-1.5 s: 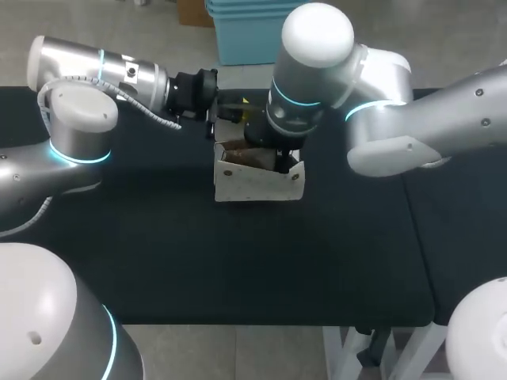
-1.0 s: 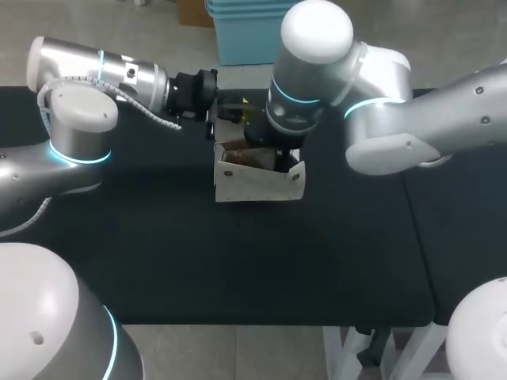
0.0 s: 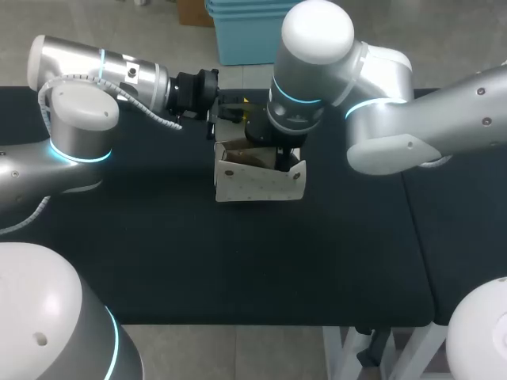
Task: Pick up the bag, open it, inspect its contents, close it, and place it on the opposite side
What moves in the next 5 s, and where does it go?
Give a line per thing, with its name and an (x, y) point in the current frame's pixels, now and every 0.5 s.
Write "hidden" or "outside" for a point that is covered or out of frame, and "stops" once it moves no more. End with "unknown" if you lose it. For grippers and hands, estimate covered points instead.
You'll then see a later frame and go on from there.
white handbag: (260, 163) (261, 163) (261, 162) (262, 164) (263, 166) (262, 172) (260, 168) (257, 167) (254, 169) (252, 170) (250, 171)
robot's left gripper: (252, 111) (253, 109) (254, 105) (256, 115) (258, 128) (259, 134) (254, 130) (252, 133) (251, 134) (252, 136) (251, 139)
robot's right gripper: (281, 152) (278, 135) (284, 134) (285, 149) (285, 165) (288, 177) (286, 181) (282, 191) (280, 190) (280, 185) (279, 182)

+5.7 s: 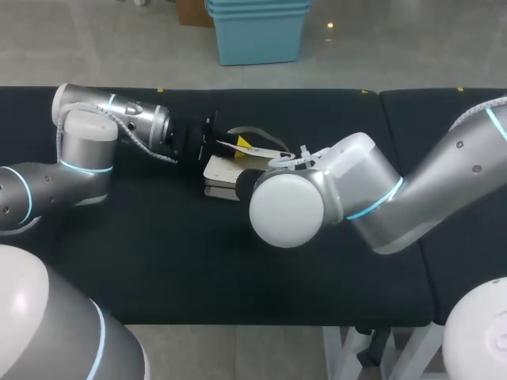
robot's left gripper: (245, 148) (242, 137) (241, 131) (241, 133) (237, 150) (234, 159) (231, 164) (233, 161) (237, 162) (231, 163) (239, 163)

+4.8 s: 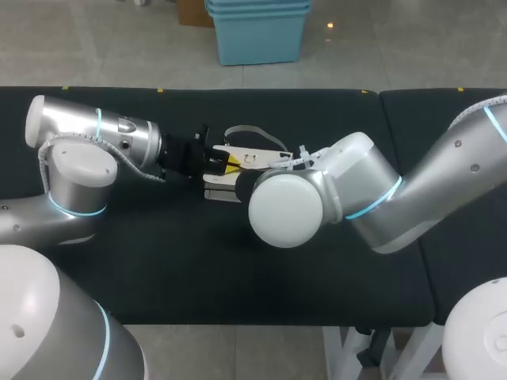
robot's left gripper: (235, 164) (238, 161) (237, 156) (228, 140) (219, 134) (199, 127) (202, 124) (208, 111) (206, 125) (204, 127) (203, 133)
robot's right gripper: (278, 183) (278, 183) (278, 183) (274, 183) (273, 166) (286, 151) (292, 150) (307, 132) (313, 131) (310, 140) (309, 149)

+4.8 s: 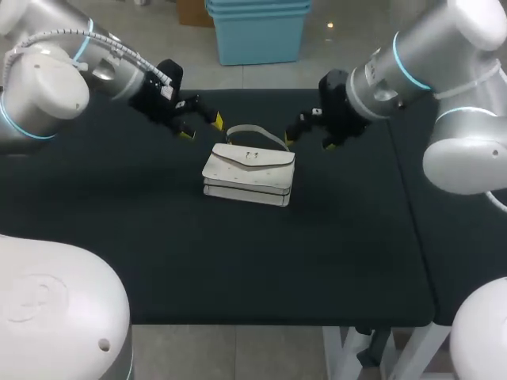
robot's left gripper: (203, 127) (203, 141) (206, 149) (211, 151) (216, 150) (217, 155) (216, 159) (217, 158) (211, 150) (193, 141) (184, 140)
robot's right gripper: (310, 142) (306, 152) (300, 158) (290, 163) (284, 165) (285, 166) (288, 171) (289, 169) (290, 166) (293, 172) (289, 174)

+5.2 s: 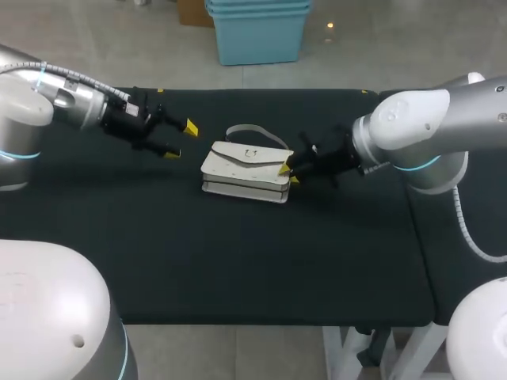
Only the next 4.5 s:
white handbag: (247, 170) (260, 165) (270, 161) (286, 154) (326, 140) (368, 126) (389, 117) (405, 110) (410, 107) (409, 107)
robot's left gripper: (183, 141) (172, 138) (164, 131) (157, 127) (135, 106) (122, 100) (117, 96) stops
robot's right gripper: (287, 174) (300, 167) (313, 161) (324, 155) (366, 139) (409, 126) (423, 118) (445, 110) (449, 106) (453, 102)

